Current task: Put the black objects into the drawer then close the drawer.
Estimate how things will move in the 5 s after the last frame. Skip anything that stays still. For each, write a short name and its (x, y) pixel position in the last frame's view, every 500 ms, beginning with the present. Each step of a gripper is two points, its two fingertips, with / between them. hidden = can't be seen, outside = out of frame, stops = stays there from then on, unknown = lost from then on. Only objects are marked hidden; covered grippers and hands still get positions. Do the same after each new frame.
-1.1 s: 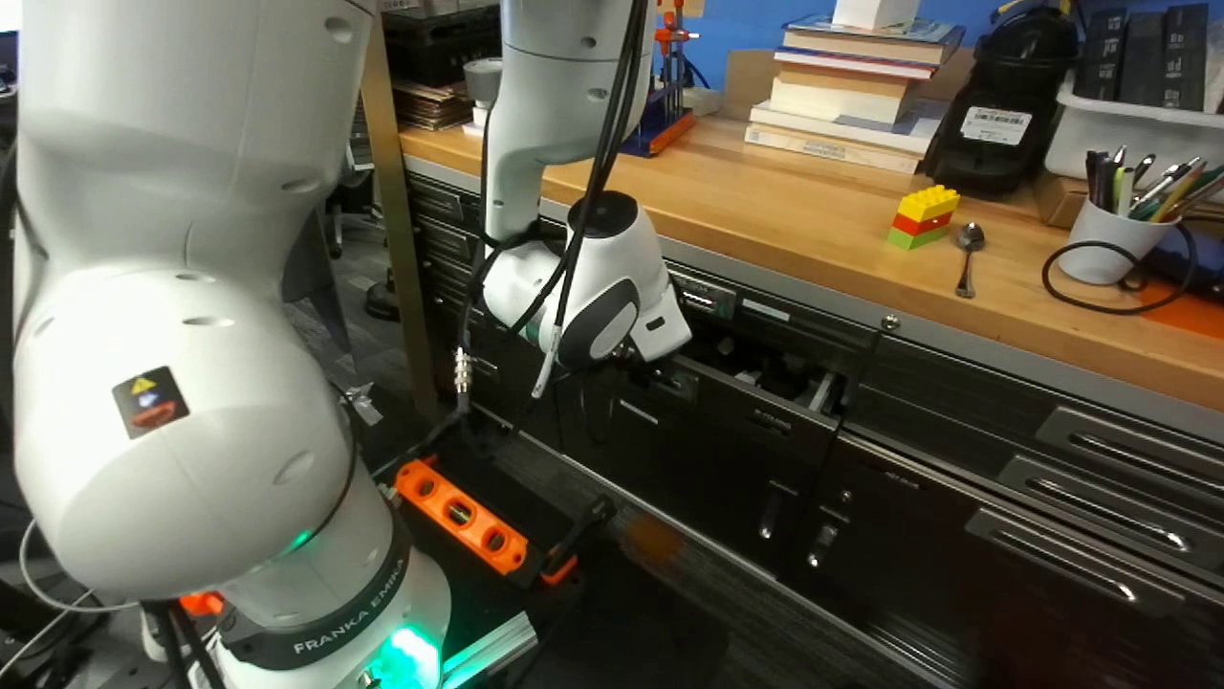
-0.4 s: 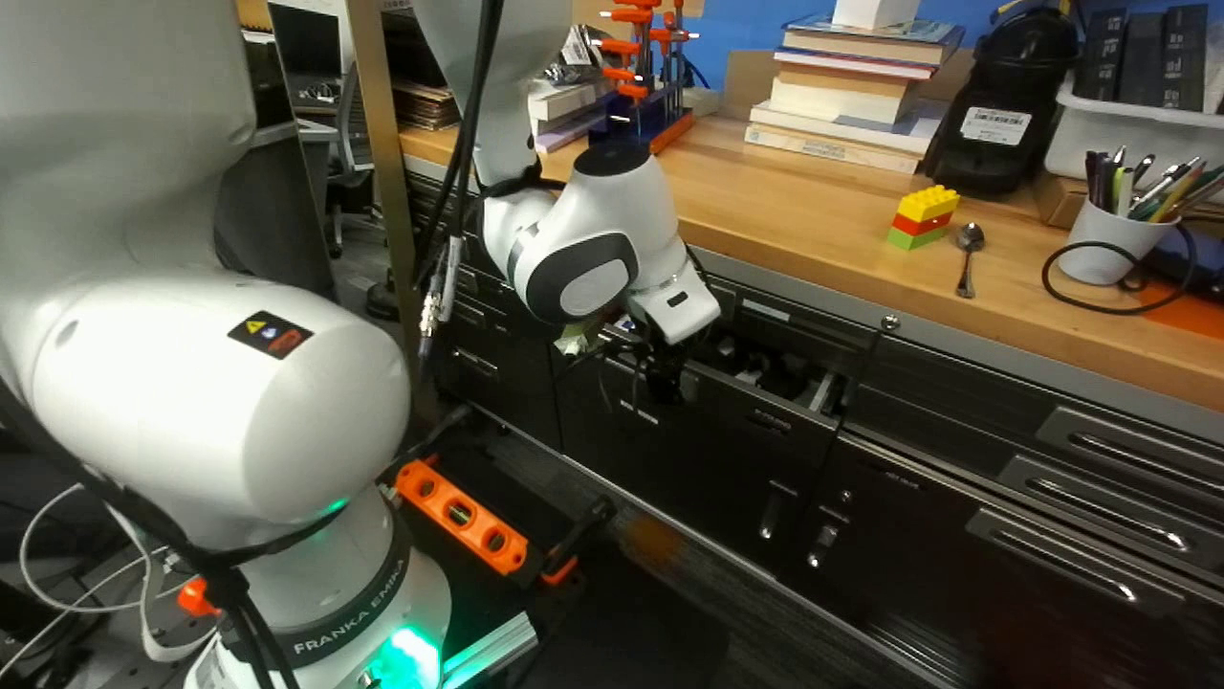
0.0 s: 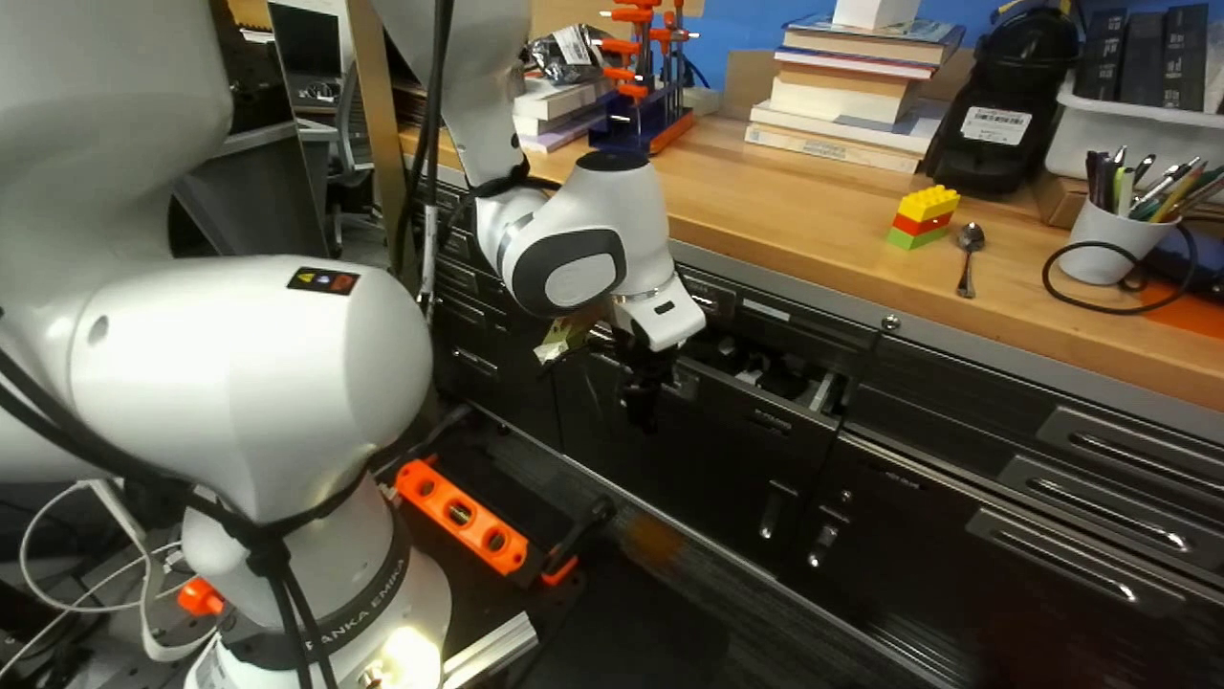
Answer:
gripper: (652, 429)/(664, 382) (620, 426)/(632, 384) (616, 432)/(628, 391) (635, 421)/(648, 381) (663, 397)/(673, 354) (669, 395)/(677, 352) (647, 445)/(655, 407) (654, 413)/(647, 380) (674, 328)/(642, 301) (655, 257)/(599, 237) (631, 209)/(565, 191)

